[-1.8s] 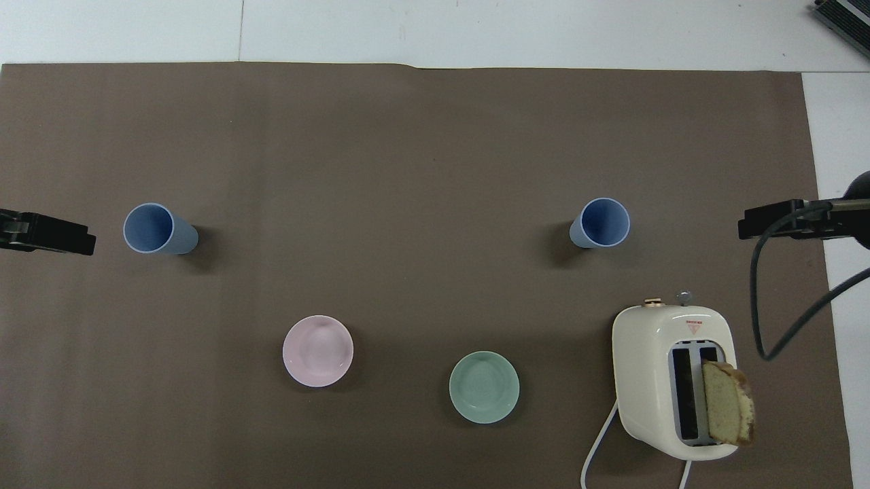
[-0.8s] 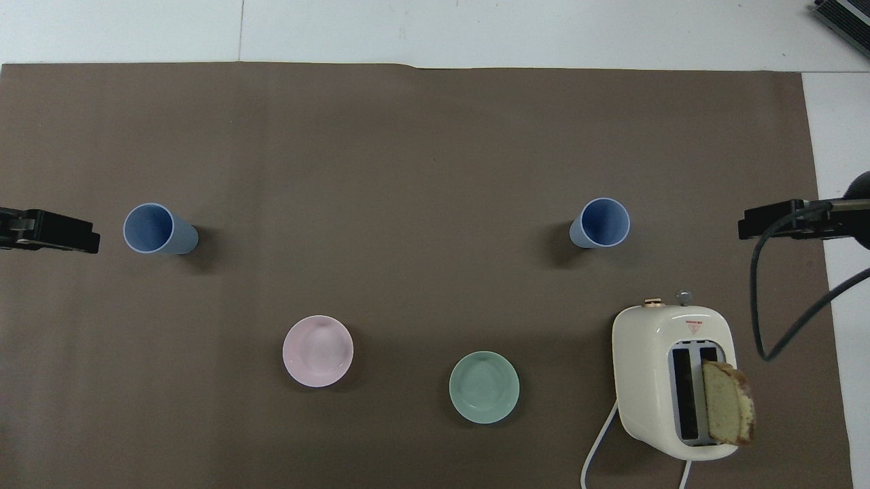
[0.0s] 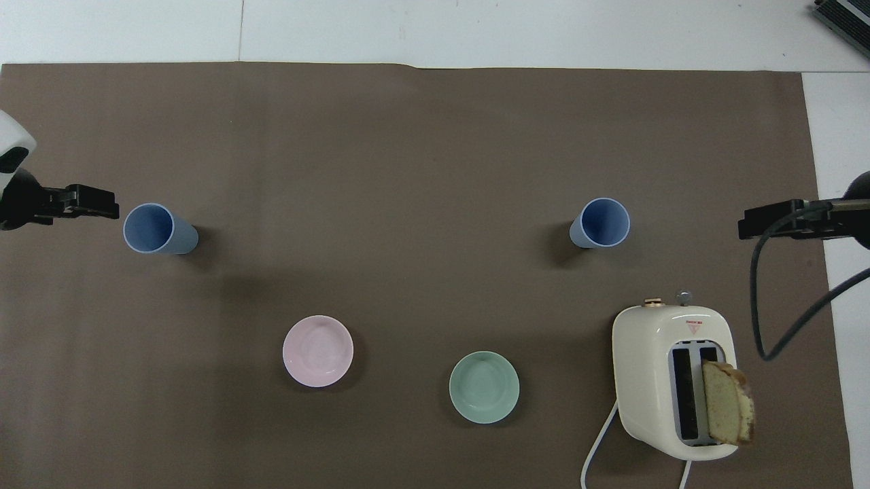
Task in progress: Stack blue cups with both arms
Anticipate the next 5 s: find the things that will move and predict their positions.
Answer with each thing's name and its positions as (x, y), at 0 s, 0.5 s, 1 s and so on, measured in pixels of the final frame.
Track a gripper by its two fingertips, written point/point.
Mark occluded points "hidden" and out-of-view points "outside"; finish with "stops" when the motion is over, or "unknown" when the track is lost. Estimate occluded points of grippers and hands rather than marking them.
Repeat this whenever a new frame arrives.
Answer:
blue cup: (159, 230) (159, 230) (159, 229) (159, 206) (190, 188) (342, 203) (406, 228) stops
robot's left gripper: (108, 210)/(43, 216) (136, 225)/(81, 232) (148, 234)/(100, 242) (130, 225)/(128, 225) (133, 187)/(131, 188) (307, 206)/(305, 207) (387, 235)/(385, 235) (390, 237)/(387, 237) (390, 237)/(386, 238) (382, 216)/(340, 227) (279, 204)/(219, 212)
robot's right gripper: (822, 230)/(746, 230) (822, 230)/(746, 230) (822, 230)/(746, 230) (822, 230)/(746, 230) (822, 230)/(746, 230) (822, 230)/(746, 230) (822, 230)/(746, 230) (822, 230)/(746, 230) (822, 230)/(746, 230) (822, 223)/(746, 223) (770, 210)/(700, 212)

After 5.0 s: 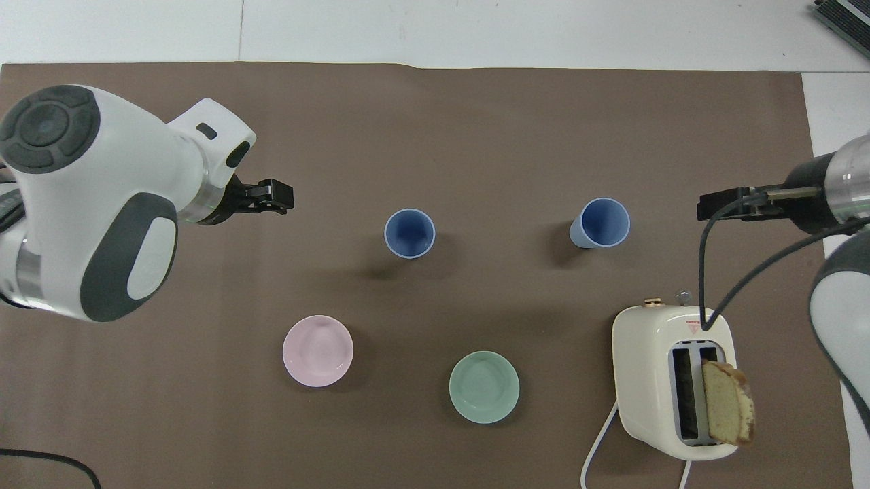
blue cup: (600, 224) (600, 224) (600, 224) (600, 224) (597, 224) (588, 218) (573, 191) (496, 181) (434, 193) (408, 213) (405, 224)
robot's left gripper: (283, 204)/(223, 212) (192, 224)/(129, 221) (130, 240)/(58, 230) (93, 244)/(11, 232) (87, 245)/(4, 234) (92, 244)/(11, 237) stops
robot's right gripper: (772, 210)/(703, 212) (702, 223)/(646, 225) (670, 226)/(620, 227) (655, 224)/(607, 226) (630, 229)/(609, 230) (606, 223)/(604, 223) (596, 197)/(594, 196) (514, 184)/(511, 183) (462, 192)/(460, 192) (430, 216)/(427, 216) (433, 223)/(430, 223)

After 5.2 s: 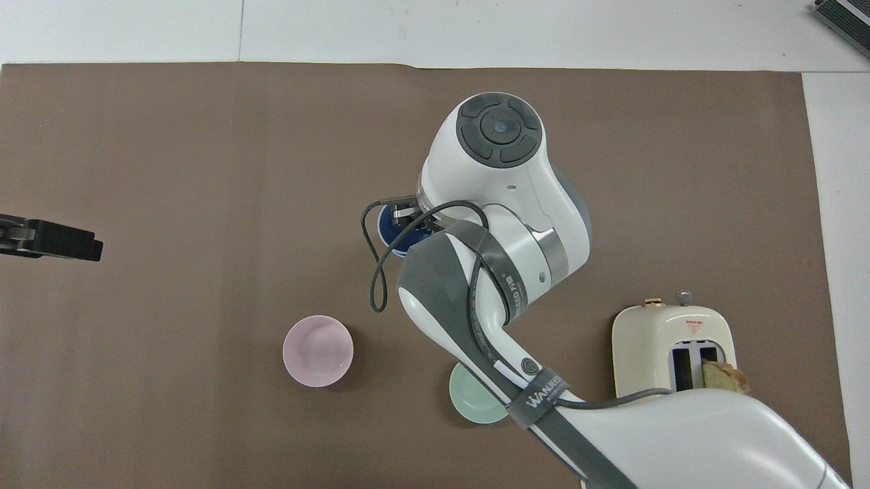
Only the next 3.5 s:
robot's right gripper: (432, 227)/(429, 227) (433, 230)/(430, 230) (446, 229)/(419, 230) (476, 213)/(421, 214) (560, 182)/(499, 176) (648, 172)/(579, 169) (765, 172)/(686, 172) (804, 169)/(724, 168)

